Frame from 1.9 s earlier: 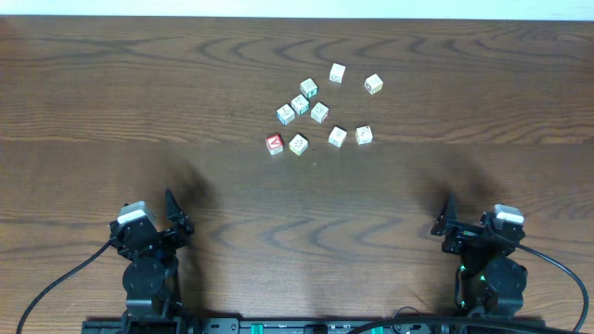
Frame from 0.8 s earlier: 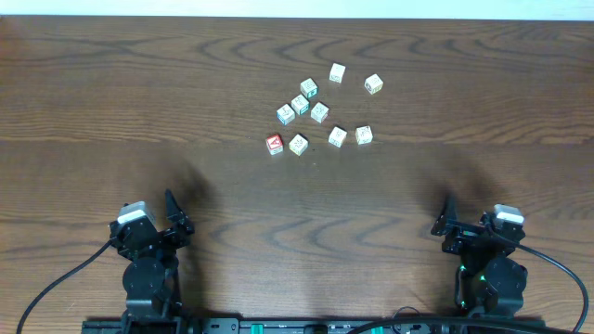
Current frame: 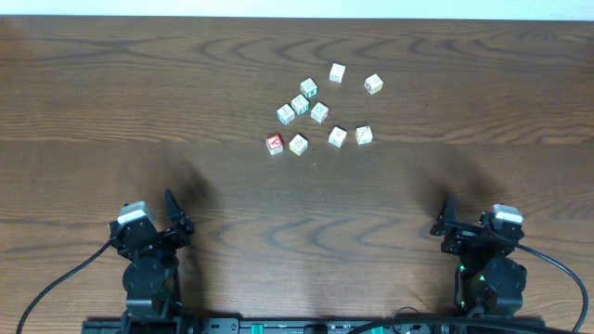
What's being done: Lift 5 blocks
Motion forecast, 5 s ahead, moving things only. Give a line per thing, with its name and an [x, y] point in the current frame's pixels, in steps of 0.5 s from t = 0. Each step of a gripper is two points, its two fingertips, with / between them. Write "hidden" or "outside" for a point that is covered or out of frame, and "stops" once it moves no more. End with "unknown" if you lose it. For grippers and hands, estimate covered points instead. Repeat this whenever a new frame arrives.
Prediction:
robot's left gripper: [130, 194]/[170, 183] [130, 194]/[170, 183] [130, 194]/[170, 183] [130, 194]/[170, 183] [130, 194]/[170, 183] [130, 194]/[170, 183] [127, 192]/[177, 180] [141, 186]/[190, 180] [164, 154]/[213, 155] [202, 135]/[243, 137] [225, 146]/[265, 141]
robot's right gripper: [449, 195]/[497, 205] [449, 195]/[497, 205] [449, 195]/[497, 205] [449, 195]/[497, 205] [444, 195]/[492, 203] [428, 194]/[475, 192] [425, 177]/[474, 173] [411, 148]/[460, 140] [406, 144]/[451, 138] [367, 119]/[408, 115] [365, 91]/[405, 84]

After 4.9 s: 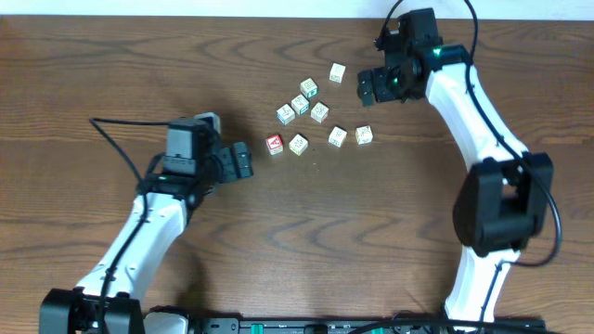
white picture block: hidden [373, 83] hidden [370, 90] [372, 97] [371, 126] [367, 167] [363, 207] hidden hidden hidden
robot's left gripper: [218, 144]/[258, 140] [238, 147]/[279, 139] [243, 149]/[282, 139] [244, 149]/[282, 138] [252, 148]/[291, 142] [258, 122]/[299, 123] [265, 133]/[297, 137] [270, 137]/[289, 135] [271, 132]/[280, 131] [263, 140]/[273, 139] [268, 141]/[279, 140]
robot's right gripper: [361, 91]/[401, 85] [369, 103]/[403, 89] [365, 91]/[389, 78] [361, 88]/[372, 82] [368, 95]/[375, 91] [379, 104]/[388, 103] [368, 178]/[377, 176] [358, 215]/[367, 213] [343, 214]/[351, 213] [340, 216]/[349, 214] [343, 225]/[370, 221]

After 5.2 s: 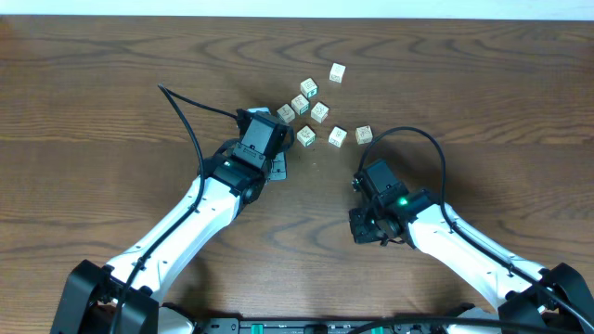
white picture block: [364, 135] [364, 135] [364, 135] [364, 135] [364, 135] hidden hidden [401, 173] [384, 202] [371, 214] [371, 213]
robot's left gripper: [271, 143]/[282, 142] [270, 144]/[282, 144] [268, 150]/[279, 150] [301, 183]/[313, 184] [299, 197]/[310, 196] [324, 210]/[335, 209] [335, 219]/[357, 219] [314, 213]/[347, 213] [252, 158]/[287, 150] [249, 148]/[283, 143] [251, 144]/[285, 140]
robot's right gripper: [354, 230]/[367, 228] [348, 217]/[359, 215] [339, 205]/[368, 199] [364, 146]/[401, 144] [360, 133]/[384, 130] [368, 138]/[376, 136] [381, 141]/[390, 140] [397, 165]/[406, 164] [377, 205]/[386, 204] [364, 214]/[373, 213] [360, 217]/[381, 214]

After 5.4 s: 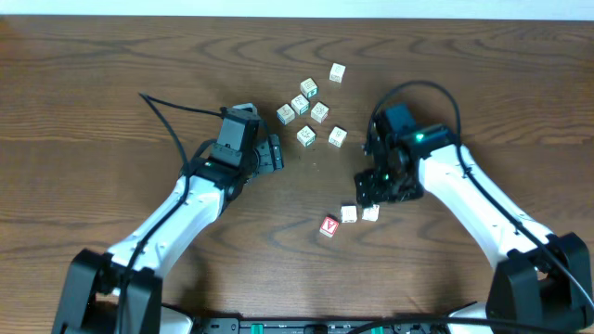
white block with yellow side: [338, 136] [338, 136] [338, 136] hidden hidden hidden [346, 134] [358, 136] [369, 138] [378, 145] [382, 160]
robot's left gripper: [253, 136]/[287, 134] [273, 116]/[305, 116] [275, 89]/[308, 92] [255, 81]/[288, 83] [252, 81]/[285, 82] [252, 81]/[285, 83] [252, 81]/[285, 83] [252, 81]/[285, 83] [258, 83]/[290, 89] [275, 85]/[304, 99] [286, 97]/[301, 104]
robot's right gripper: [359, 201]/[391, 196] [351, 158]/[390, 150] [341, 158]/[372, 154] [329, 140]/[358, 135] [326, 132]/[351, 128] [337, 143]/[350, 136] [340, 142]/[358, 126] [336, 137]/[341, 130] [352, 136]/[360, 131] [377, 143]/[386, 141] [379, 158]/[389, 156]

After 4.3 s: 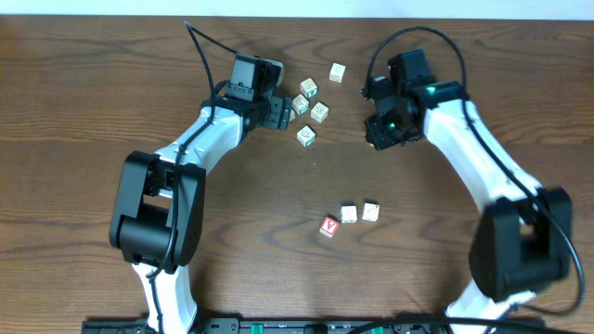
white block with yellow side: [376, 139] [380, 154] [382, 163] hidden hidden hidden hidden hidden hidden hidden hidden
robot's left gripper: [267, 86]/[297, 97] [282, 97]/[304, 108] [289, 99]/[298, 103] [273, 82]/[284, 86] [276, 163]/[287, 165] [304, 198]/[315, 199] [307, 203]/[319, 204] stops
robot's right gripper: [371, 137]/[379, 134] [382, 156]/[391, 154] [368, 178]/[378, 175] [383, 184]/[393, 182] [387, 217]/[396, 217] [389, 212]/[398, 212] [386, 213]/[395, 213] [378, 208]/[387, 207] [374, 211]/[383, 210] [379, 211]/[388, 211] [379, 211]/[398, 212]

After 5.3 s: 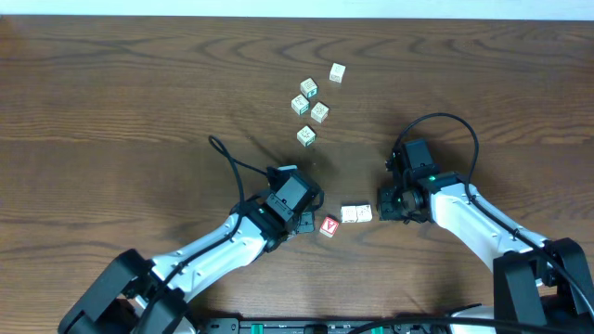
robot's left gripper: [308, 206]/[319, 206] [322, 209]/[333, 209] [314, 213]/[325, 213] [306, 219]/[326, 220] [304, 221]/[329, 221] [302, 227]/[318, 228] [311, 238]/[328, 240] [316, 240]/[322, 241] [330, 246]/[335, 247] [341, 239]/[346, 240] [342, 235]/[346, 235]
robot's right gripper: [379, 207]/[398, 207] [379, 202]/[397, 202] [380, 202]/[398, 202] [380, 202]/[399, 202] [379, 200]/[399, 199] [382, 199]/[397, 198] [382, 195]/[394, 194] [406, 202]/[406, 202] [399, 210]/[399, 210] [394, 211]/[394, 211] [389, 211]/[389, 211]

